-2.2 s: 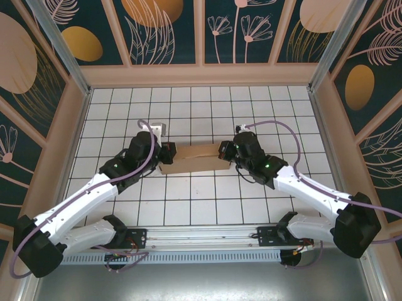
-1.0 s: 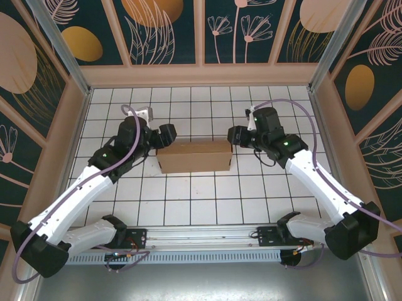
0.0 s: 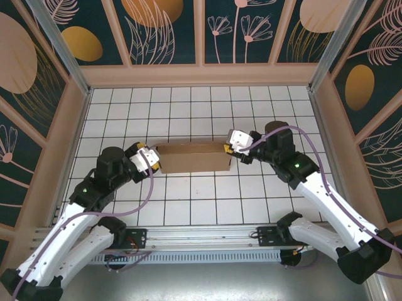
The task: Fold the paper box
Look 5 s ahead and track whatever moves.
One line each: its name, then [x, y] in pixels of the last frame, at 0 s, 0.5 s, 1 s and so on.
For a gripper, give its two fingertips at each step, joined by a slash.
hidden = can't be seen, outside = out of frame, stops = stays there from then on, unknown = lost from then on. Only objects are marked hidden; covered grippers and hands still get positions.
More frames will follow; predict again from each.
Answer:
robot's left gripper: [145, 147]/[155, 161] [146, 145]/[153, 156] [151, 148]/[153, 151] [152, 146]/[153, 146] [151, 143]/[151, 143] [151, 143]/[151, 143] [151, 143]/[151, 143] [152, 143]/[152, 144] [153, 143]/[153, 143] [158, 141]/[158, 141] [158, 145]/[158, 145]
robot's right gripper: [225, 146]/[228, 137] [224, 151]/[226, 143] [226, 153]/[228, 148] [233, 143]/[234, 140] [237, 139]/[240, 130] [237, 155]/[240, 146] [237, 151]/[239, 144] [235, 145]/[236, 143] [233, 144]/[233, 144] [233, 138]/[233, 138] [234, 138]/[234, 138]

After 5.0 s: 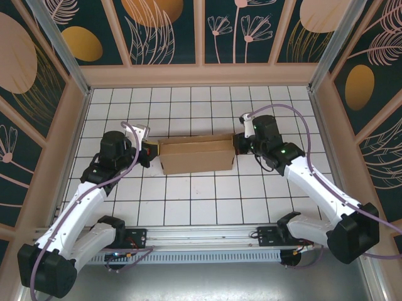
robot's left gripper: [158, 145]/[158, 145] [158, 146]/[158, 146] [158, 147]/[158, 147] [158, 144]/[158, 144] [159, 141]/[159, 141] [161, 139]/[161, 139] [163, 138]/[163, 138] [159, 142]/[159, 142] [157, 146]/[157, 146] stops
robot's right gripper: [234, 138]/[234, 138] [232, 140]/[232, 140] [235, 142]/[235, 142] [234, 145]/[235, 145] stops

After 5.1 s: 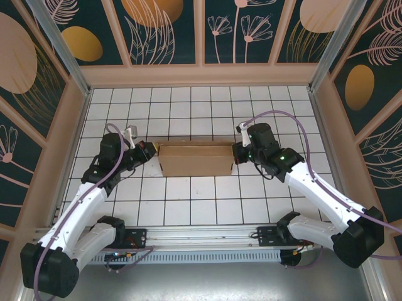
robot's left gripper: [155, 147]/[155, 147] [155, 146]/[155, 145] [157, 143]/[157, 143] [155, 148]/[156, 147] [155, 148]/[156, 148] [156, 155]/[156, 155] [152, 158]/[152, 157] [148, 157]/[148, 157] [144, 144]/[150, 140] [148, 149]/[153, 145] [149, 152]/[153, 149]
robot's right gripper: [234, 147]/[235, 147] [235, 148]/[235, 148] [234, 149]/[234, 149] [234, 146]/[234, 146] [235, 147]/[235, 147] [234, 149]/[234, 149] [232, 152]/[232, 152] [230, 153]/[230, 153] [230, 153]/[230, 153] [230, 154]/[230, 154] [227, 157]/[238, 155]

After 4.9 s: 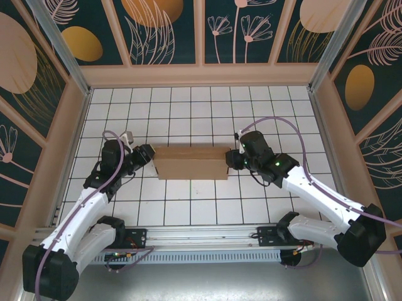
brown cardboard box: [192, 163] [193, 164] [193, 163] [194, 163] [195, 163] [195, 163] [195, 163] [195, 162] [195, 162] [195, 150] [199, 127]
robot's left gripper: [149, 151]/[153, 149] [150, 152]/[153, 150] [151, 153]/[154, 151] [152, 152]/[155, 151] [147, 156]/[153, 152] [150, 159]/[157, 155] [153, 160]/[158, 157] [155, 159]/[157, 158] [155, 158]/[158, 156] [157, 146]/[158, 144] [163, 117]/[165, 116]
robot's right gripper: [228, 156]/[235, 155] [229, 149]/[241, 148] [230, 156]/[238, 157] [230, 155]/[235, 156] [232, 153]/[240, 154] [231, 154]/[239, 155] [231, 154]/[239, 155] [231, 152]/[238, 154] [228, 151]/[236, 153] [226, 141]/[231, 142] [230, 113]/[234, 114]

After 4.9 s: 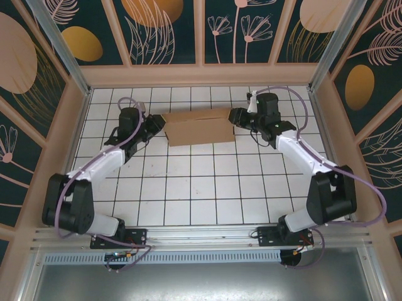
brown cardboard box: [199, 127] [199, 129] [200, 134] [201, 140] [201, 131] stops
robot's left gripper: [162, 121]/[164, 120] [163, 128]/[166, 127] [166, 156]/[173, 153] [167, 143]/[175, 141] [169, 134]/[173, 132] [169, 134]/[173, 133] [169, 136]/[174, 133] [159, 126]/[176, 121] [117, 126]/[140, 124] [110, 143]/[133, 140] [108, 137]/[130, 134]
robot's right gripper: [229, 115]/[234, 116] [230, 128]/[234, 128] [229, 149]/[238, 149] [230, 143]/[237, 144] [228, 129]/[233, 130] [229, 129]/[233, 131] [230, 133]/[235, 135] [228, 124]/[245, 130] [252, 115]/[276, 115] [271, 139]/[292, 142] [272, 135]/[293, 138]

